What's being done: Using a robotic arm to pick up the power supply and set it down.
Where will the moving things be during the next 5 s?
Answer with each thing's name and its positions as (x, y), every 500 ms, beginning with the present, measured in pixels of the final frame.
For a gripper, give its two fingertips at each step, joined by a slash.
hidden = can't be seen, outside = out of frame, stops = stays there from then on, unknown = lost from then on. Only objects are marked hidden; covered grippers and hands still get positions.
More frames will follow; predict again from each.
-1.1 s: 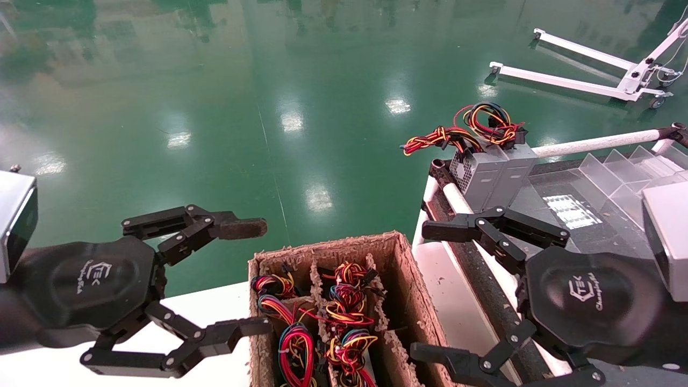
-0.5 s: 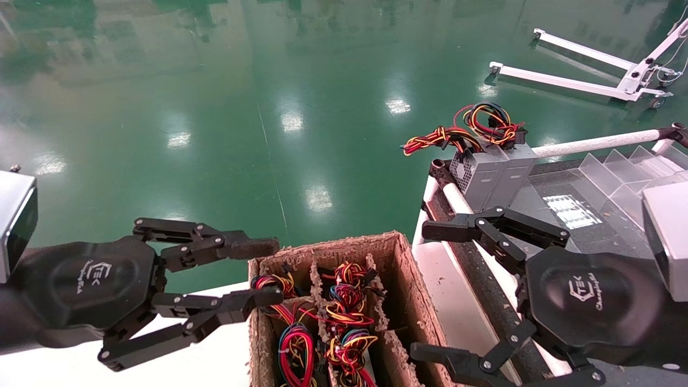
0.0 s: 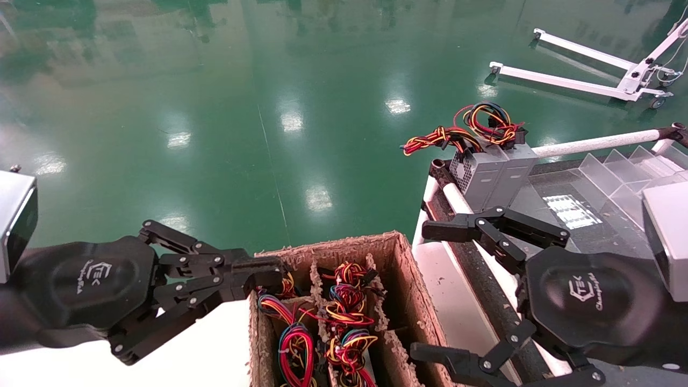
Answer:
grey power supply with coloured cables: hidden hidden hidden hidden hidden hidden hidden hidden (363, 378) (422, 332) (494, 227)
robot's left gripper: (282, 279)/(282, 261) (283, 274)/(282, 266) (281, 289)/(280, 252) (271, 316)/(271, 233) (261, 333)/(262, 222) stops
robot's right gripper: (415, 349)/(421, 252) (415, 348)/(422, 252) (416, 360)/(422, 268) outside/(385, 378) outside outside outside outside outside/(350, 378) (422, 263)/(424, 251) (531, 128)/(537, 118)

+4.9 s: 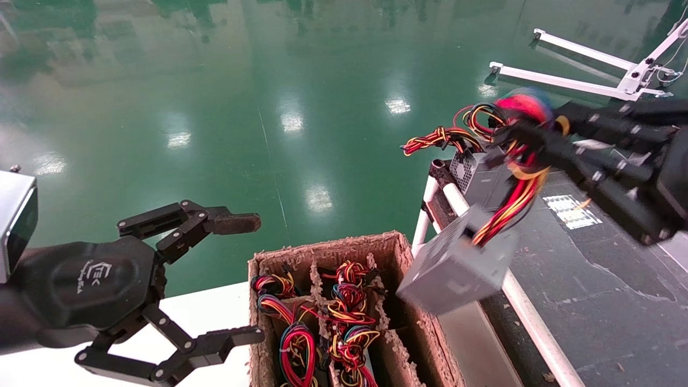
grey power supply with coloured cables: (472, 233) (581, 201) (571, 191) (547, 175) (543, 172) (544, 161) (538, 155) (535, 153) (534, 154) (529, 157) (529, 157)
robot's right gripper: (509, 148)/(514, 137) (601, 94)/(608, 86) (596, 95)/(602, 89) (565, 80)/(571, 75) (561, 74)/(567, 69) (540, 70)/(546, 66) (523, 65)/(529, 61) (515, 74)/(520, 70) (516, 79)/(526, 71) (523, 58)/(551, 39) (523, 52)/(565, 23)

